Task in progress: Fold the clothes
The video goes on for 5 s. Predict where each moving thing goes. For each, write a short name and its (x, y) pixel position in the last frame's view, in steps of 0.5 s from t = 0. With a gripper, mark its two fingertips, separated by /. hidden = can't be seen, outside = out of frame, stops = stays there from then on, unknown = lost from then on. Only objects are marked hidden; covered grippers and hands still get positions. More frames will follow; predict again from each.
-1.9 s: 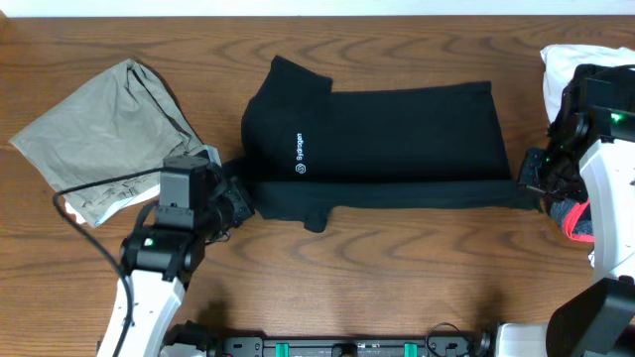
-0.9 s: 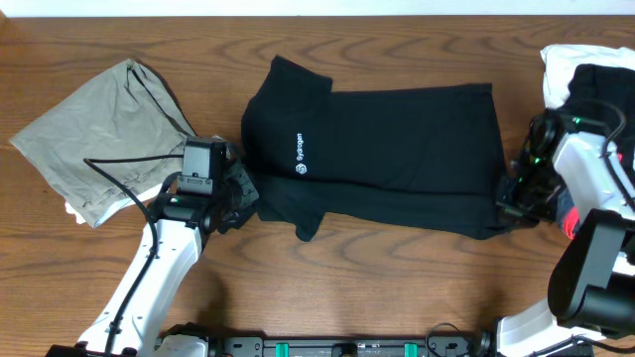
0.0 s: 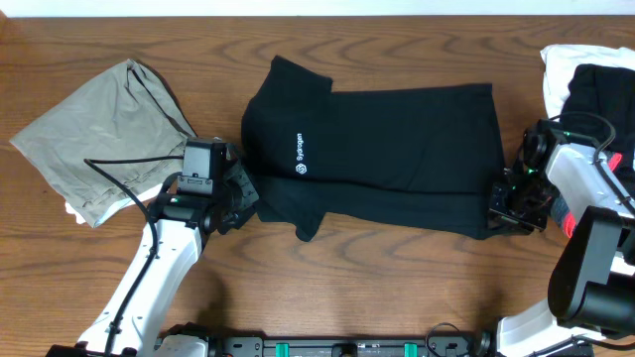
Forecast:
black t-shirt: (369, 154) (369, 154) (369, 154) (365, 148) (363, 144) (362, 144) (362, 144) (362, 144) (362, 145) (360, 151) (359, 164)
robot's left gripper: (249, 186)/(251, 185) (249, 186)/(251, 185) (250, 187)/(251, 186) (246, 160)/(247, 160) (243, 150)/(244, 150) (248, 142)/(249, 142) (252, 143)/(253, 142) (251, 159)/(254, 158) (244, 175)/(259, 168) (235, 196)/(264, 182) (225, 202)/(261, 187)
robot's right gripper: (490, 227)/(504, 232) (495, 231)/(497, 232) (497, 225)/(497, 225) (516, 182)/(516, 182) (523, 161)/(523, 161) (515, 156)/(515, 156) (512, 152)/(512, 152) (509, 156)/(513, 158) (495, 173)/(499, 175) (501, 190)/(505, 192) (508, 194)/(512, 196)

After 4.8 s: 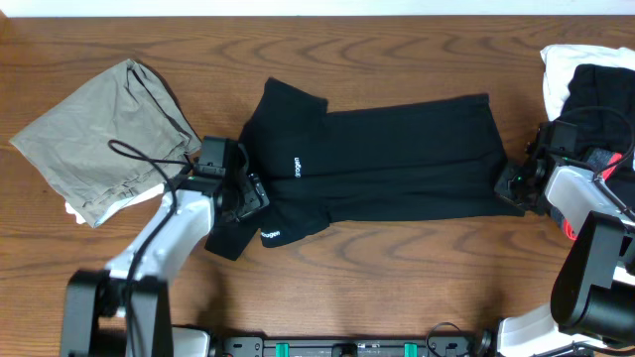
robot's left gripper: (229, 213)/(262, 196) (227, 225)/(253, 213) (219, 231)/(250, 217) (236, 164)/(258, 159) (254, 161)/(271, 157) (255, 164)/(271, 160) (255, 157)/(272, 153) (257, 153)/(274, 150) (262, 137)/(279, 134) (261, 125)/(277, 122) (258, 133)/(274, 130)
robot's right gripper: (508, 194)/(512, 196) (508, 194)/(512, 196) (508, 194)/(513, 196) (508, 194)/(513, 196) (506, 193)/(512, 196) (506, 143)/(515, 147) (401, 160)/(410, 159) (339, 175)/(348, 171) (346, 190)/(356, 187) (347, 191)/(358, 188) (351, 168)/(371, 164)

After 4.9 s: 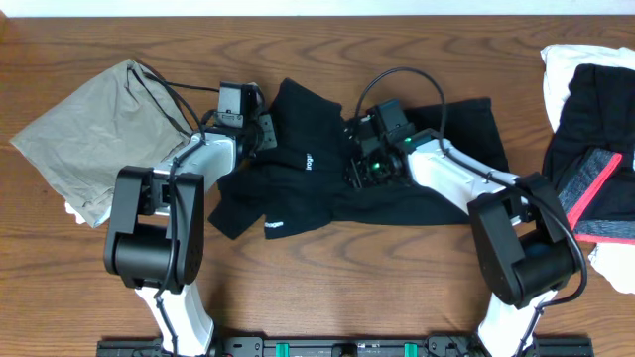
black t-shirt: (365, 167) (369, 164) (373, 162) stops
robot's left gripper: (258, 132)/(275, 129) (255, 135)/(272, 132) (270, 190)/(288, 185) (286, 210)/(303, 206) (307, 207)/(308, 207) (290, 144)/(290, 143) (288, 143)/(290, 142) (264, 187)/(272, 183) (221, 173)/(239, 163) (229, 181)/(245, 172) (243, 171)/(244, 171)
robot's right gripper: (346, 176)/(364, 171) (363, 154)/(389, 152) (370, 141)/(404, 136) (400, 148)/(439, 144) (402, 150)/(441, 146) (402, 150)/(441, 146) (402, 150)/(441, 146) (402, 151)/(441, 147) stops

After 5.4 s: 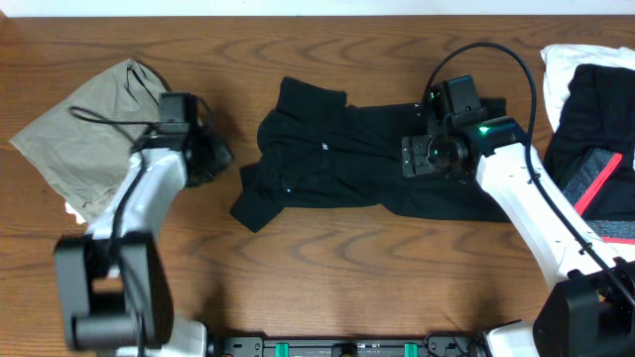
robot's left gripper: (218, 159)/(219, 158) (220, 160)/(232, 152) (242, 181)/(254, 174) (250, 169)/(250, 168) (241, 161)/(242, 160) (241, 164)/(242, 163) (234, 167)/(250, 156) (250, 167)/(267, 157) (258, 164)/(259, 163) (229, 160)/(230, 159) (239, 178)/(243, 175)
robot's right gripper: (405, 158)/(444, 154) (408, 171)/(447, 167) (408, 172)/(447, 168) (408, 172)/(447, 168) (413, 177)/(453, 173) (437, 184)/(476, 186) (445, 186)/(484, 190) (460, 184)/(498, 193) (456, 205)/(493, 213) stops

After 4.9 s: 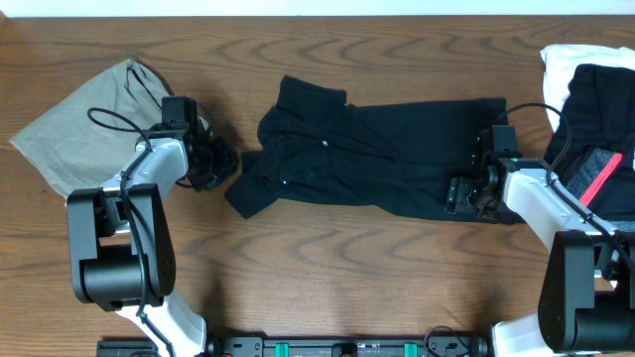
black t-shirt: (375, 156) (376, 156) (375, 157) (375, 157) (376, 157) (377, 158) (372, 157) (367, 156) (361, 157) stops
robot's left gripper: (232, 171)/(236, 169) (259, 180)/(263, 177) (250, 212)/(265, 199) (245, 196)/(263, 183) (247, 188)/(268, 176) (268, 189)/(269, 189) (237, 177)/(238, 177) (223, 176)/(224, 175) (216, 186)/(217, 185) (203, 169)/(207, 168) (194, 161)/(198, 160)

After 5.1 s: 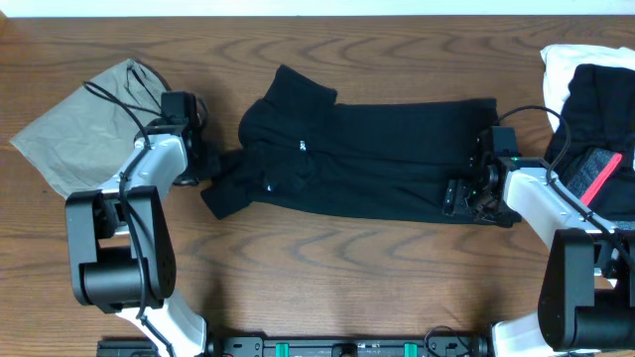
robot's left gripper: (200, 171)/(204, 170) (191, 175)/(214, 170) (199, 202)/(222, 196) (219, 193)/(220, 193) (201, 203)/(213, 197) (198, 189)/(214, 179) (202, 192)/(219, 183) (205, 197)/(222, 188) (212, 189)/(212, 188) (178, 176)/(179, 176) (186, 187)/(212, 175)

